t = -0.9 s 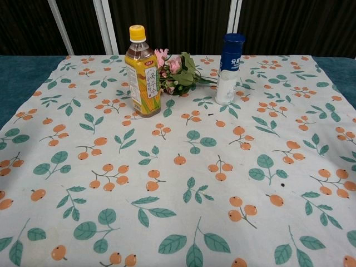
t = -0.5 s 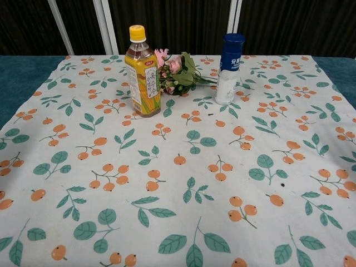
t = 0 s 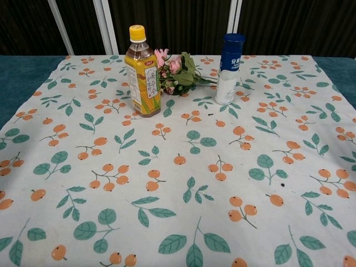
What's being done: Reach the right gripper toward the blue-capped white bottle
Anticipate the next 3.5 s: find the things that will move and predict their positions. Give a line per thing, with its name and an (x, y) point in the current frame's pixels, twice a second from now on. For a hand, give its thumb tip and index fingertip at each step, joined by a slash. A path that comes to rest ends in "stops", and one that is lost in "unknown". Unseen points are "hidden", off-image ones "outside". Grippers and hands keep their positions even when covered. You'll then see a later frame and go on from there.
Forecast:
black five-fingered robot hand: outside outside (335, 90)/(330, 38) (288, 86)/(288, 45) (255, 85)/(260, 49) (229, 86)/(235, 53) (212, 86)/(220, 56) (214, 76)/(222, 62)

